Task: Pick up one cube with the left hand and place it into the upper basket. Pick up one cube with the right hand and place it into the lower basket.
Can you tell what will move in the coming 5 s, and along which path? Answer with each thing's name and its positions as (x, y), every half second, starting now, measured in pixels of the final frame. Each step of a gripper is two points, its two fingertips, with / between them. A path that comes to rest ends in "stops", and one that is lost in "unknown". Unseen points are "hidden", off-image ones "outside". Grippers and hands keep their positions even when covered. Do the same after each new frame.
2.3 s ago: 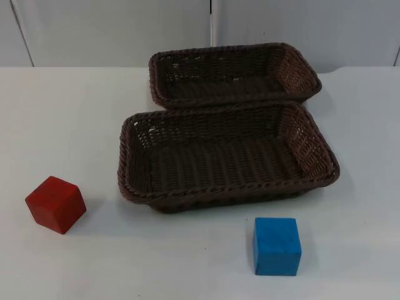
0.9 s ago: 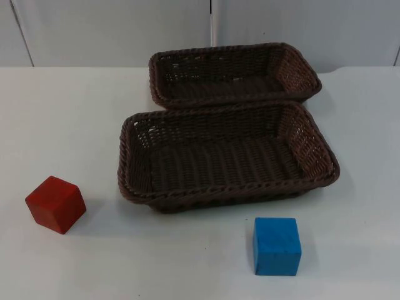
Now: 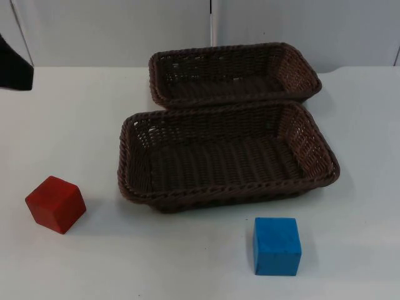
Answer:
red cube: (56, 204) (56, 204) (56, 204) (56, 204) (56, 204) (56, 204) (49, 205) (46, 169) (35, 107) (31, 85) (33, 88)
robot's left gripper: outside/(11, 75) outside/(39, 108) outside/(53, 151) outside/(57, 177) (12, 182)/(64, 197) (23, 198)/(71, 213) (32, 207)/(62, 216) (35, 181)/(63, 186) (18, 103)/(50, 106) (16, 94)/(48, 98) (18, 94)/(50, 97)

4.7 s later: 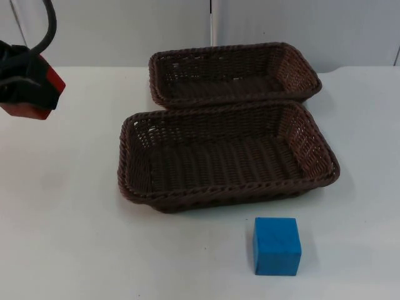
red cube: (33, 89) (34, 87) (43, 73) (53, 59) (74, 42) (112, 28) (176, 37) (204, 54) (210, 74) (213, 82) (215, 82)
robot's left gripper: (16, 95)/(48, 98) (18, 94)/(50, 96) (18, 80)/(51, 81) (44, 68)/(73, 66) (66, 51)/(93, 49) (116, 34)/(139, 33) (180, 33)/(201, 33) (196, 57)/(216, 57) (200, 78)/(220, 79) (202, 82)/(224, 82) (219, 43)/(250, 42)

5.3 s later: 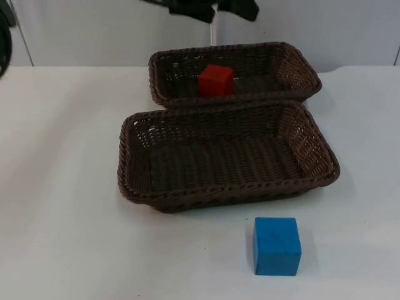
robot's left gripper: (217, 12)/(250, 9) outside outside outside outside outside outside outside outside outside outside

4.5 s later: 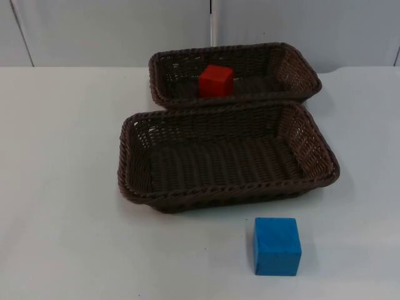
blue cube: (277, 246) (277, 246) (277, 246) (277, 246) (277, 246) (277, 246) (277, 246) (277, 246) (277, 246) (278, 249) (282, 253)
robot's right gripper: outside outside outside outside outside outside (340, 234)/outside (273, 253)/(338, 242) (242, 235)/(304, 230) (237, 257)/(297, 250) (256, 258)/(288, 253)

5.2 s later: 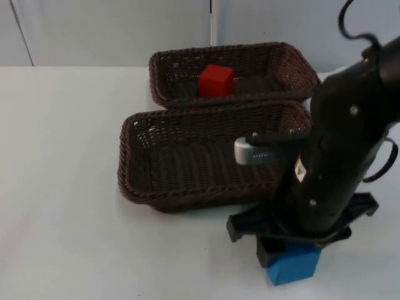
blue cube: (291, 254) (309, 181) (314, 169) (311, 166) (286, 155) (261, 144) (237, 148) (230, 159) (229, 157) stops
robot's right gripper: (266, 262)/(298, 255) (283, 193)/(317, 182) (289, 178)/(321, 165) (287, 176)/(319, 162) (264, 153)/(294, 139) (242, 143)/(268, 133) (216, 153)/(240, 143) (213, 165)/(236, 155) (202, 149)/(242, 133) (212, 43)/(261, 31) outside

